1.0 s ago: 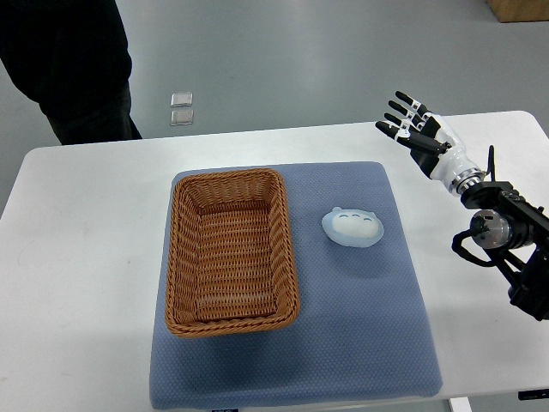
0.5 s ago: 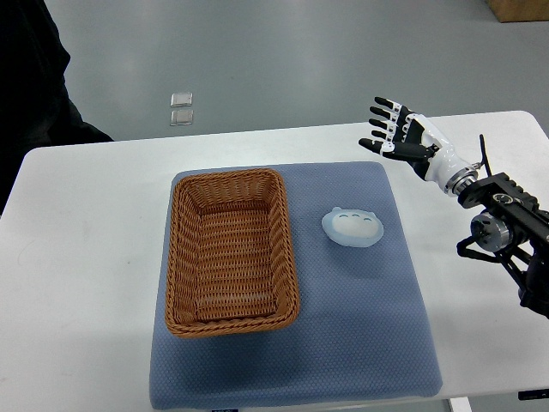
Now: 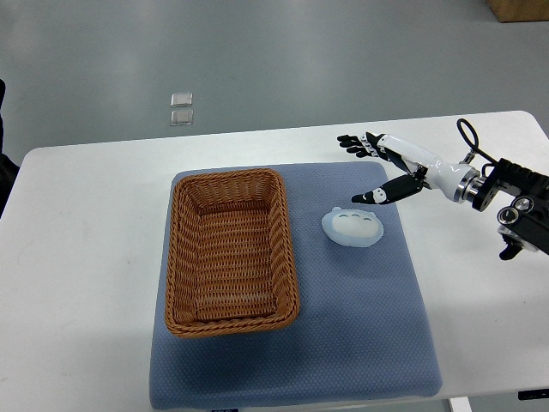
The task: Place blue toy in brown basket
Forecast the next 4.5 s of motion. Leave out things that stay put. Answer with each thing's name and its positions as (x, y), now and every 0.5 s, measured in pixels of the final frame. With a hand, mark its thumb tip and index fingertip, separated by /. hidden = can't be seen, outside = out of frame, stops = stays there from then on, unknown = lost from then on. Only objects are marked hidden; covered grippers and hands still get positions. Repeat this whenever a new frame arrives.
light blue plush toy: (353, 227) (353, 227) (353, 227) (347, 213) (335, 179) (278, 185) (242, 214) (240, 239) (237, 264) (239, 258)
white and black robot hand: (353, 199)/(340, 139) (356, 220)/(335, 164) (359, 240)/(330, 188) (355, 236)/(328, 188) (340, 194)/(328, 151) (285, 198)/(272, 156) (272, 197)/(262, 160) (304, 174)/(307, 144) (337, 151)/(352, 128) (364, 137)/(379, 125)

